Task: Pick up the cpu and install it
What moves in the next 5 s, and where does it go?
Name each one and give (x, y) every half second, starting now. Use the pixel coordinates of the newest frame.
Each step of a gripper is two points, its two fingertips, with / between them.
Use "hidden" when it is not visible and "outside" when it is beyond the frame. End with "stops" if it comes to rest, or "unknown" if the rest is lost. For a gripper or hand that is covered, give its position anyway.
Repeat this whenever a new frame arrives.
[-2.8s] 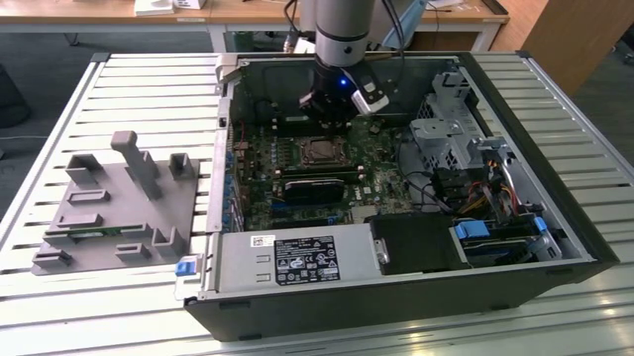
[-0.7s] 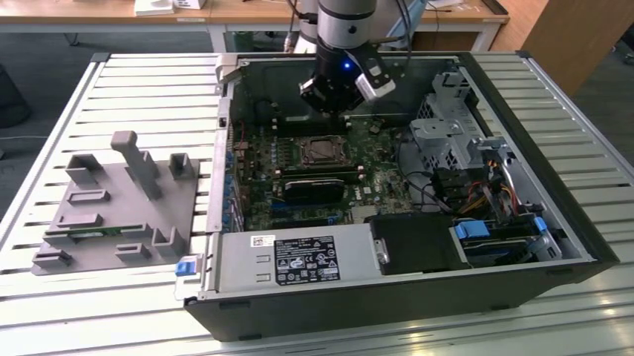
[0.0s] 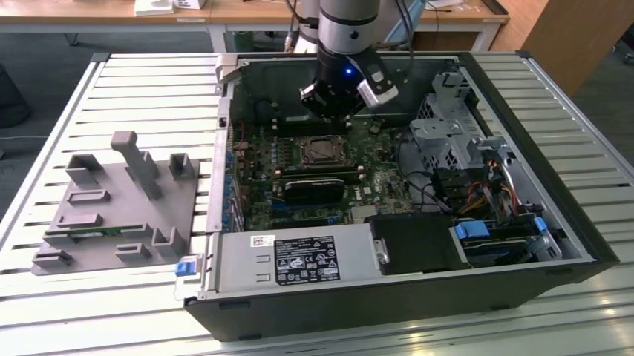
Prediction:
metal socket lever: (335, 149) (335, 149) (335, 149) (335, 149) (335, 150) (334, 150) (331, 152) (329, 154) (327, 155) stops
gripper: (334, 143)/(333, 143) (335, 147)/(334, 148) (336, 151)/(335, 151) (336, 153)/(336, 154) (337, 159)/(337, 159) (335, 162)/(335, 162) (329, 167)/(329, 167) (324, 169)/(324, 169) (323, 172)/(322, 172) (322, 175)/(322, 175) (318, 175)/(318, 175)

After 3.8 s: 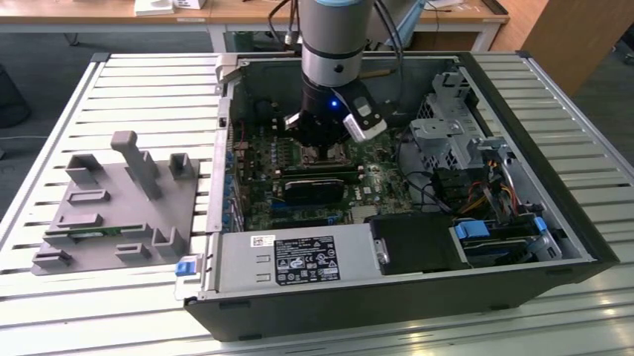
gripper: (323, 171)/(323, 171) (322, 174)/(322, 174) (321, 175)/(320, 175) (313, 176)/(313, 176) (312, 175)/(312, 175) (312, 178)/(311, 178) (310, 181)/(310, 181) (307, 181)/(307, 181) stops

